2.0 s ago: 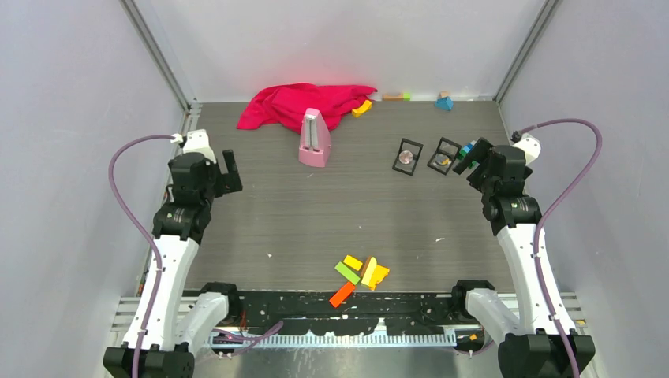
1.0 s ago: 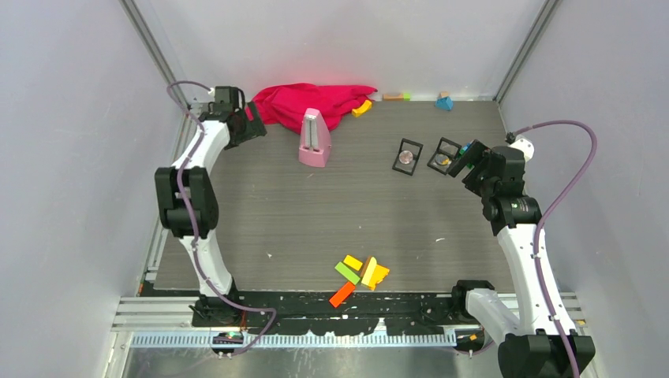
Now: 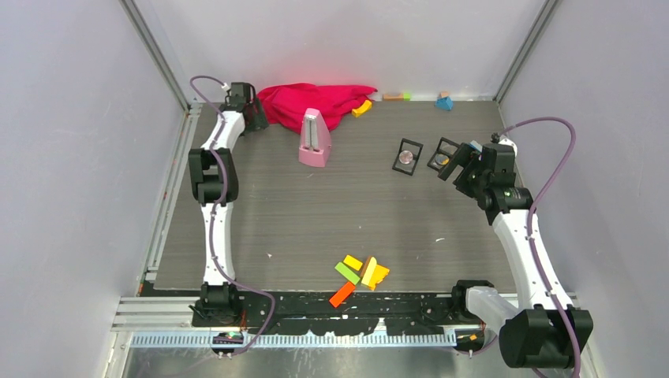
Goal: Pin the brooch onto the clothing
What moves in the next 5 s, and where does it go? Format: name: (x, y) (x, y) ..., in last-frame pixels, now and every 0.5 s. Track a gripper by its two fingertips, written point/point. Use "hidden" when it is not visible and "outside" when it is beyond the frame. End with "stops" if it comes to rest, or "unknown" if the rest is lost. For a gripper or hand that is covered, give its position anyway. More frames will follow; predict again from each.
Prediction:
red shirt: (303, 105) (303, 105) (296, 99) (233, 138) (253, 200) (293, 233) (295, 237) (296, 239) (296, 239) (296, 238) (287, 177)
robot's left gripper: (244, 133)/(263, 126) (252, 127)/(252, 127) (224, 79)/(224, 79) (183, 54)/(183, 54) (272, 110)/(272, 110) (355, 186)/(380, 200) (254, 207)/(283, 200) (218, 240)/(243, 220) (224, 245)/(241, 230) (227, 227)/(227, 227) (158, 110)/(158, 110)
robot's right gripper: (443, 171)/(468, 187) (439, 173)/(465, 188) (437, 172)/(461, 186) (432, 170)/(456, 184) (422, 174)/(444, 185) (422, 180)/(443, 193) (401, 201)/(422, 211) (403, 218)/(424, 227) (402, 220)/(418, 227) (405, 216)/(405, 216) (426, 119)/(426, 119)

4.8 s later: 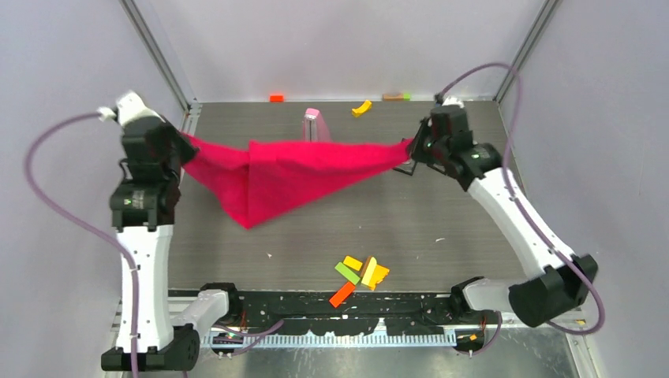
red shirt: (280, 172) (301, 186) (313, 191) (294, 171) (295, 190) (298, 202) (290, 213) stops
robot's left gripper: (184, 138)/(184, 138) (148, 119)/(148, 119) (191, 136)/(191, 136) (109, 102)/(110, 102) (62, 104)/(63, 104) (190, 71)/(192, 71) (204, 120)/(235, 118) (214, 163)/(245, 156) (210, 175)/(242, 169) stops
robot's right gripper: (411, 150)/(411, 150) (446, 125)/(446, 125) (436, 153)/(436, 153) (467, 127)/(467, 127) (509, 126)/(509, 126) (419, 121)/(419, 121) (379, 135)/(403, 135) (394, 176)/(418, 180) (393, 240)/(411, 248) (383, 253)/(400, 261) (385, 264)/(392, 267)

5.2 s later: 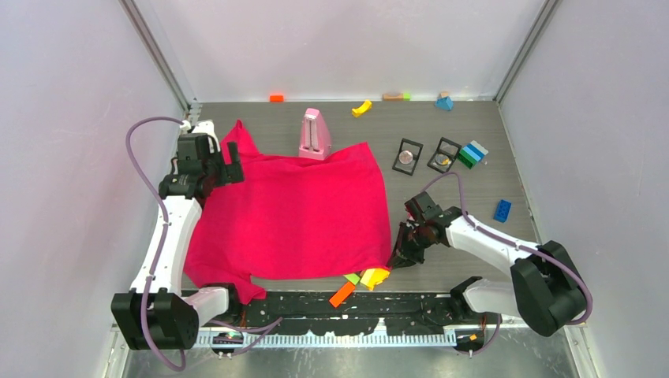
round brooch: (406, 157) (406, 157) (406, 157) (406, 157) hidden hidden hidden hidden hidden hidden (356, 178)
robot's left gripper: (206, 177)/(238, 171) (204, 176)/(237, 170) (204, 177)/(237, 171) (212, 178)/(244, 173) (219, 178)/(250, 174) (221, 178)/(252, 175) (222, 178)/(253, 175) (222, 178)/(253, 175) (226, 178)/(257, 176) (261, 180)/(288, 178) (311, 184)/(320, 183)
robot's right gripper: (388, 266)/(389, 267) (399, 276)/(399, 276) (402, 273)/(408, 276) (393, 202)/(418, 207) (394, 164)/(411, 165) (401, 155)/(417, 156) (404, 156)/(420, 158) (405, 157)/(412, 158) (408, 150)/(409, 151) (393, 142)/(395, 142) (349, 180)/(350, 180)

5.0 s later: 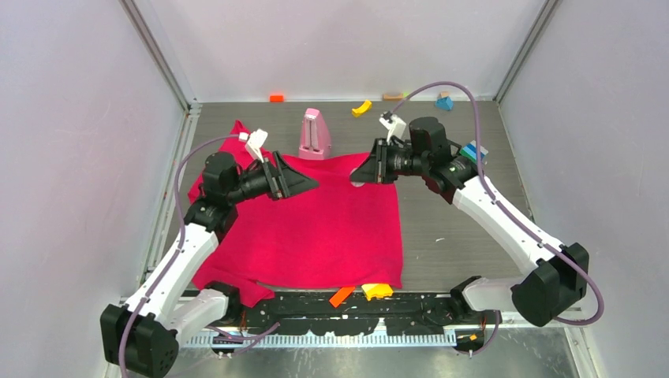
round brooch: (358, 179) (345, 171) (339, 168) (338, 170) (338, 180) (338, 189) (339, 194) (341, 193) (333, 193) hidden hidden
robot's left gripper: (308, 184)/(318, 182) (329, 180)/(333, 181) (336, 175)/(337, 174) (337, 174)/(337, 174) (334, 182)/(334, 182) (335, 196)/(335, 196) (336, 199)/(336, 199) (334, 198)/(340, 199) (308, 201)/(317, 182) (310, 205)/(318, 182) (314, 198)/(315, 192)
robot's right gripper: (352, 178)/(353, 178) (340, 167)/(340, 167) (331, 168)/(332, 168) (330, 167)/(331, 167) (334, 171)/(347, 170) (345, 190)/(351, 187) (346, 192)/(348, 191) (345, 191)/(345, 191) (341, 194)/(341, 194) (325, 193)/(325, 193) (322, 195)/(322, 195)

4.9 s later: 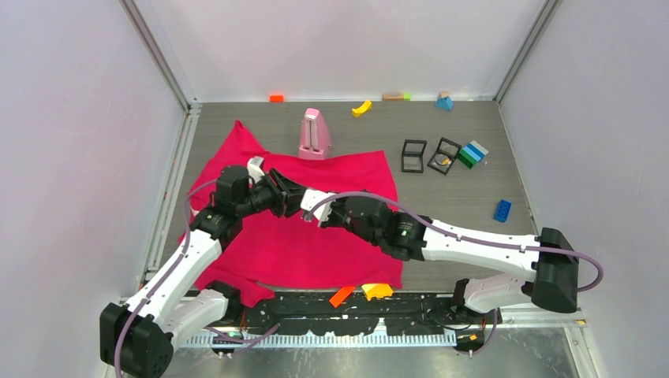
round brooch: hidden hidden (305, 184) (312, 188) stops
robot's left gripper: (313, 199)/(315, 191) (313, 194)/(313, 194) (299, 186)/(299, 186) (309, 192)/(309, 192) (311, 195)/(311, 195) (312, 197)/(312, 198) (312, 198)/(312, 198) (312, 196)/(312, 196) stops
robot's right gripper: (322, 195)/(322, 195) (319, 204)/(326, 190) (333, 189)/(353, 176) (331, 181)/(338, 177) (326, 198)/(327, 196) (323, 197)/(324, 196) (322, 196)/(323, 195) (326, 195)/(326, 193) (320, 196)/(320, 195) (320, 196)/(320, 196) (316, 191)/(316, 191)

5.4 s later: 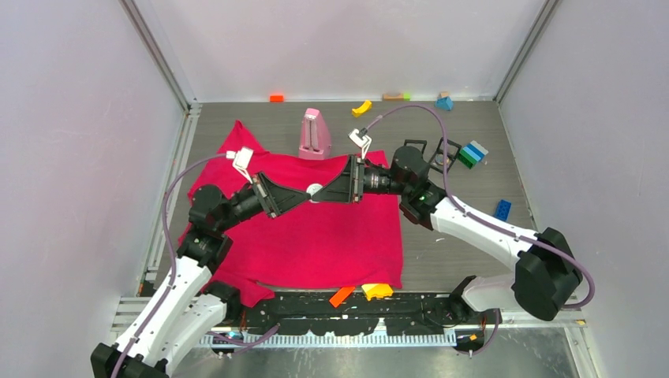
red shirt: (294, 220) (294, 220) (294, 220) (294, 220) (294, 220) (296, 220) (306, 219) (313, 218) stops
round brooch: (315, 192) (309, 192) (303, 193) (295, 194) (294, 194) (294, 193) (294, 193) (288, 193) (280, 194) (269, 194) (256, 194)
robot's left gripper: (309, 193)/(309, 193) (308, 191)/(308, 191) (294, 191)/(294, 191) (290, 195)/(290, 195) (290, 194)/(290, 194) (289, 194)/(289, 194) (289, 194)/(289, 194) (288, 194)/(288, 194) (280, 194)/(280, 194) (259, 192)/(260, 192) (252, 194)/(252, 194)
robot's right gripper: (314, 196)/(316, 195) (341, 191)/(354, 185) (384, 211)/(406, 215) (395, 248)/(414, 254) (394, 257)/(405, 260) (401, 256)/(401, 256) (420, 246)/(420, 246) (437, 234)/(437, 234) (427, 221)/(448, 231) (341, 234)/(359, 228) (288, 238)/(297, 231)

